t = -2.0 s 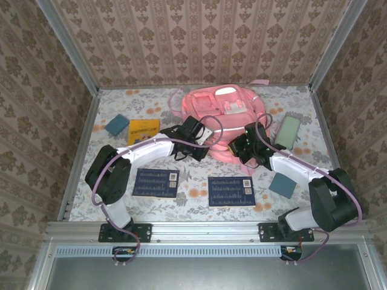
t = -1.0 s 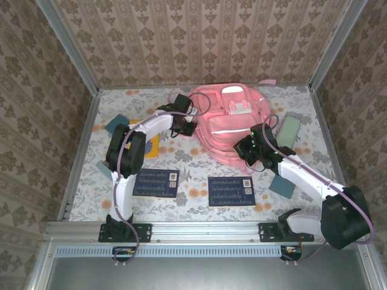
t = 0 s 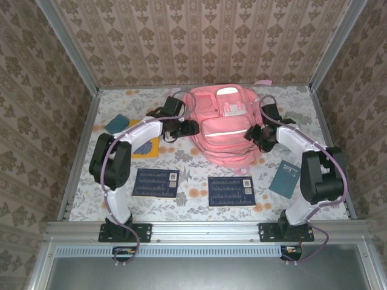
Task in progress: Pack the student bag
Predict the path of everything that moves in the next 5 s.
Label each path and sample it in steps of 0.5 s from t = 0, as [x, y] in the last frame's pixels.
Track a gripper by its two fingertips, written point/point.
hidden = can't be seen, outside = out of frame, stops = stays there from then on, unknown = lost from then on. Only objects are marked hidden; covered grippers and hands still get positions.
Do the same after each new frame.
pink backpack: [225, 124] [221, 126] [219, 126] [219, 126] [221, 122] [223, 115] stops
navy blue book: [156, 183] [156, 183] [156, 183] [156, 183] [156, 183] [156, 183] [156, 183] [157, 182] [164, 178] [180, 175] [180, 174]
robot's left gripper: [185, 134]/[197, 132] [183, 121]/[191, 119] [168, 119]/[181, 116] [153, 138]/[169, 132] [149, 143]/[166, 136] [149, 150]/[164, 144] [139, 168]/[152, 160] [145, 164]/[150, 161] [148, 169]/[152, 167] [152, 171]/[159, 167] [158, 174]/[168, 169]
robot's right gripper: [248, 139]/[258, 145] [223, 152]/[228, 154] [201, 150]/[210, 151] [197, 147]/[206, 142] [196, 133]/[205, 130] [201, 132]/[212, 130] [182, 165]/[187, 163] [169, 192]/[169, 192] [181, 173]/[181, 173] [189, 168]/[193, 166] [192, 175]/[198, 176]

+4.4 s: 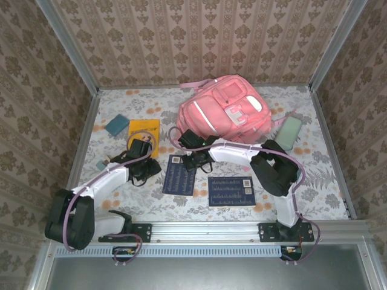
pink backpack: [223, 115] [223, 115] [223, 115] [223, 115] [223, 115] [223, 115] [223, 115] [223, 116] [220, 119] [211, 124] [206, 127]
navy blue book: [180, 175] [180, 175] [181, 174] [181, 173] [181, 168] [181, 169] [172, 161] [168, 160] [164, 151] [160, 138] [166, 129]
robot's left gripper: [151, 173]/[157, 170] [157, 173]/[166, 168] [162, 174]/[170, 171] [177, 176]/[183, 173] [177, 172]/[179, 170] [175, 172]/[176, 172] [165, 164]/[167, 164] [163, 165]/[164, 164] [159, 158]/[160, 158] [155, 142]/[156, 141] [163, 133]/[164, 132]
robot's right gripper: [189, 165]/[190, 164] [193, 174]/[199, 174] [191, 174]/[194, 175] [191, 172]/[195, 173] [191, 171]/[195, 172] [191, 162]/[196, 162] [189, 133]/[199, 129] [195, 129]/[204, 124] [199, 128]/[199, 128] [192, 118]/[193, 117] [192, 111]/[193, 111]

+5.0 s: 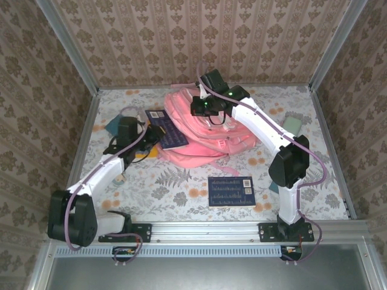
navy blue book: [232, 192] [232, 192] [232, 192] [232, 192] [232, 192] [232, 192] [230, 192] [216, 195] [216, 195] [203, 192] [195, 190]
robot's left gripper: [163, 133]/[163, 132] [192, 124]/[193, 123] [206, 118]/[210, 114] [186, 127]/[199, 117] [168, 135]/[182, 129] [186, 158]/[200, 157] [192, 167]/[206, 168] [191, 170]/[204, 170] [192, 172]/[205, 173] [190, 174]/[202, 175] [179, 179]/[191, 179]
robot's right gripper: [192, 111]/[193, 111] [195, 101]/[195, 102] [198, 98]/[198, 98] [201, 100]/[202, 101] [204, 106]/[214, 111] [236, 152]/[248, 155] [240, 179]/[252, 183] [214, 163]/[226, 165] [228, 194]/[239, 194] [226, 202]/[237, 202] [197, 180]/[208, 179]

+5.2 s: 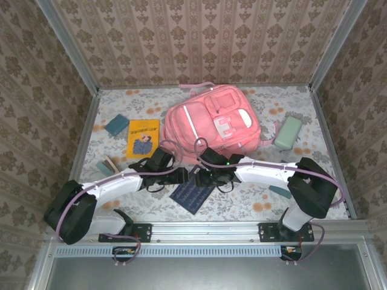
navy blue book: [195, 190] [195, 190] [196, 185] [195, 188] [195, 188] [194, 185] [184, 178] [174, 171] [162, 164] stops
robot's left gripper: [174, 178]/[186, 177] [177, 183]/[186, 181] [181, 186]/[188, 185] [176, 189]/[184, 186] [178, 188]/[185, 186] [185, 183]/[191, 181] [187, 180]/[188, 179] [166, 168]/[167, 168] [153, 162]/[154, 161] stops
robot's right gripper: [199, 182]/[209, 181] [207, 193]/[218, 192] [199, 176]/[209, 176] [207, 187]/[216, 187] [204, 189]/[211, 189] [204, 189]/[209, 189] [203, 189]/[210, 189] [196, 161]/[206, 158] [185, 138]/[193, 135] [180, 134]/[190, 129] [177, 134]/[184, 131]

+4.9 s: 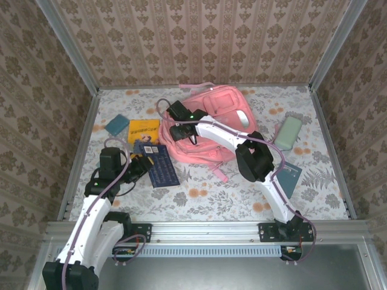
pink backpack: [209, 125] [209, 126] [202, 130] [202, 131] [202, 132] [202, 131] [204, 130] [209, 130] [212, 135] [219, 129] [227, 123]
navy blue book: [160, 166] [157, 163] [152, 145] hidden hidden hidden hidden hidden hidden hidden hidden
yellow picture book: [143, 138] [143, 138] [139, 139] [138, 139] [138, 140] [138, 140] [138, 140] [138, 140] [138, 140] [142, 146] [147, 153]
robot's left gripper: [151, 163]/[152, 162] [149, 160]/[150, 160] [144, 143]/[145, 142] [167, 130]/[168, 129] [184, 129]/[185, 128] [187, 121]/[188, 120] [197, 120]/[199, 118] [182, 129]/[195, 119] [143, 134]/[155, 126] [137, 146]/[147, 139] [145, 156]/[154, 149]
robot's right gripper: [176, 135]/[186, 130] [182, 132]/[182, 132] [185, 116]/[185, 116] [186, 114]/[187, 114] [186, 116]/[186, 116] [192, 111]/[193, 111] [195, 111]/[195, 111] [200, 114]/[200, 114] [199, 122]/[207, 121] [177, 147]/[184, 145] [187, 156]/[194, 155]

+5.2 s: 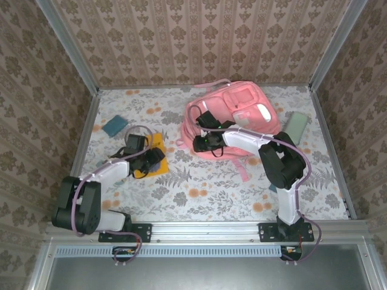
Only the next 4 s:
yellow picture book: [149, 155] [151, 159] [151, 159] [151, 158] [151, 157] [154, 149] [164, 125] [168, 112] [173, 112]
pale green pencil case: [295, 128] [304, 122] stops
robot's left gripper: [153, 164]/[161, 157] [136, 167]/[145, 159] [135, 174]/[141, 167] [136, 173]/[141, 168] [137, 171]/[141, 167] [137, 173]/[144, 166] [142, 148]/[149, 134] [150, 128]/[152, 115] [150, 123]/[151, 111]
robot's right gripper: [197, 148]/[204, 147] [180, 154]/[189, 152] [169, 165]/[178, 164] [161, 160]/[170, 160] [157, 160]/[163, 162] [158, 162]/[160, 163] [172, 132]/[174, 133] [174, 122]/[175, 123] [180, 127]/[181, 129]

